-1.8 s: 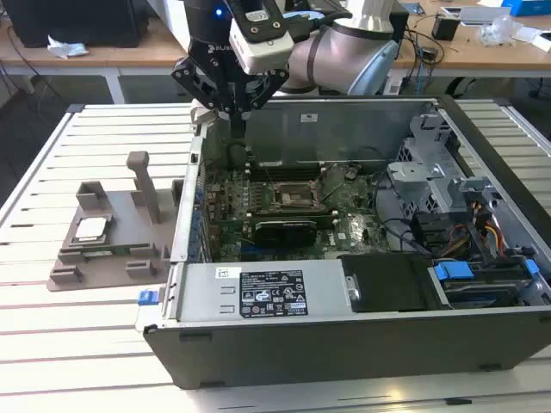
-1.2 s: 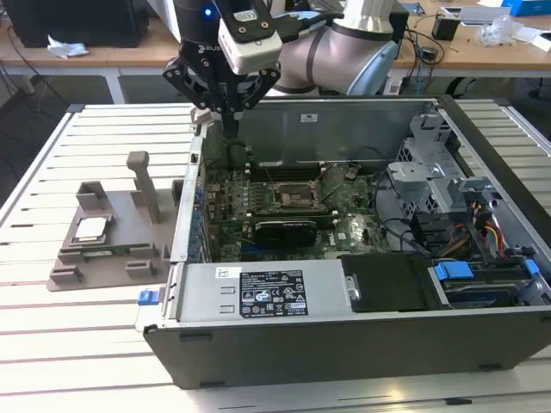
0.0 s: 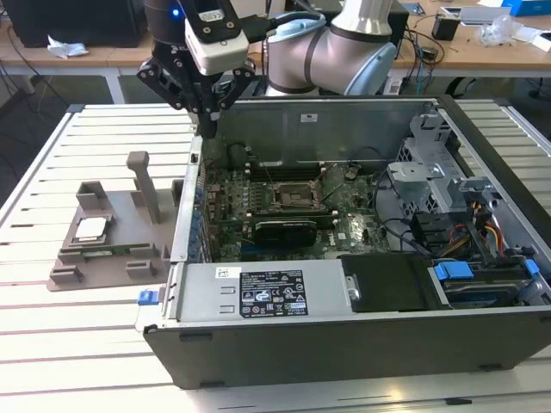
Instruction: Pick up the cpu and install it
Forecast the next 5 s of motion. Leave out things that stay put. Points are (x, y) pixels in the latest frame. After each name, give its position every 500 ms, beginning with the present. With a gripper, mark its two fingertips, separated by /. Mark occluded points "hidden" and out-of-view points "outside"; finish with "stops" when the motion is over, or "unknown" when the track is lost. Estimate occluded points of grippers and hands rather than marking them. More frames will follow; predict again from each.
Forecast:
gripper: (211, 135)/(211, 135) (205, 135)/(204, 135) (199, 135)/(199, 135) (194, 135)/(193, 135) (189, 135)/(189, 135) (183, 136)/(182, 136) (176, 136)/(176, 136) (172, 136)/(171, 136) (167, 136)/(166, 136) (159, 136)/(159, 136) (154, 136)/(153, 136)

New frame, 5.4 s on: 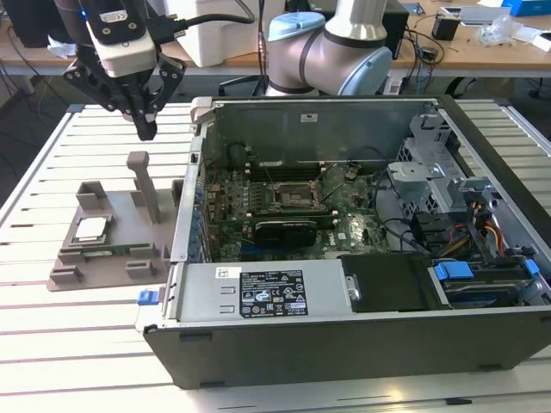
gripper: (150, 136)/(150, 136) (143, 136)/(142, 136) (135, 137)/(134, 137) (125, 137)/(125, 137) (117, 137)/(116, 137) (110, 137)/(110, 137) (104, 137)/(104, 137) (98, 138)/(97, 138) (92, 138)/(92, 138) (86, 138)/(86, 138) (79, 138)/(79, 138)

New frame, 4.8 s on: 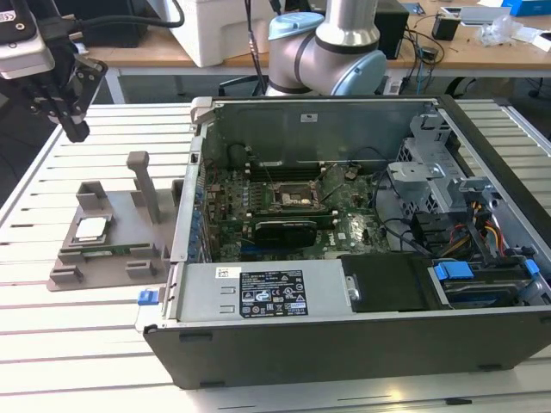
gripper: (82, 138)/(82, 138) (76, 138)/(76, 138) (64, 138)/(63, 138) (52, 138)/(51, 138) (43, 139)/(43, 139) (37, 139)/(36, 139) (36, 139)/(36, 139) (36, 139)/(36, 139) (46, 139)/(25, 139) (55, 137)/(15, 137) (53, 140)/(12, 140)

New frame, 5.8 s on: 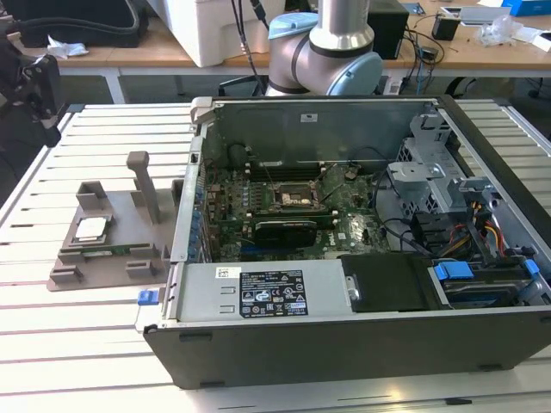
gripper: (54, 143)/(12, 145) (56, 147)/(15, 149) (58, 151)/(17, 153) (60, 154)/(19, 156) (61, 157)/(21, 158) (63, 160)/(23, 161) (64, 161)/(24, 163) (65, 164)/(25, 165) (66, 165)/(26, 167) (67, 168)/(28, 170) (71, 173)/(32, 175)

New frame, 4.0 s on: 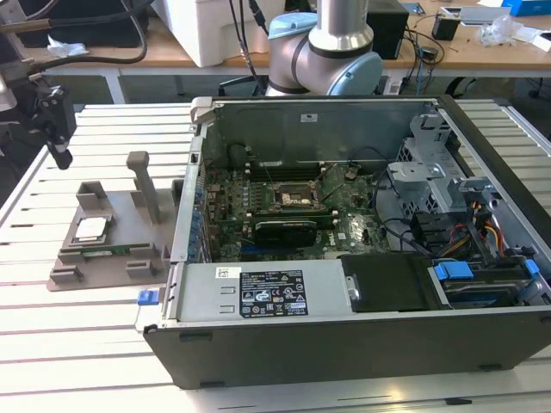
gripper: (66, 165)/(26, 167) (67, 168)/(28, 170) (71, 173)/(32, 175) (75, 173)/(36, 176) (76, 176)/(38, 179) (78, 179)/(40, 182) (80, 182)/(42, 185) (81, 185)/(44, 188) (83, 187)/(46, 190) (84, 191)/(48, 194) (86, 194)/(50, 197)

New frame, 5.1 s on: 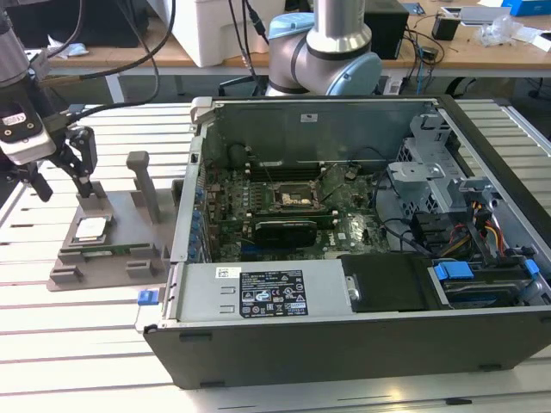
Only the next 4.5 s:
gripper: (86, 195)/(50, 198) (89, 200)/(54, 203) (92, 202)/(56, 206) (94, 206)/(59, 210) (95, 209)/(61, 212) (96, 210)/(62, 214) (97, 212)/(63, 216) (98, 214)/(64, 217) (99, 215)/(65, 219) (101, 218)/(67, 222)

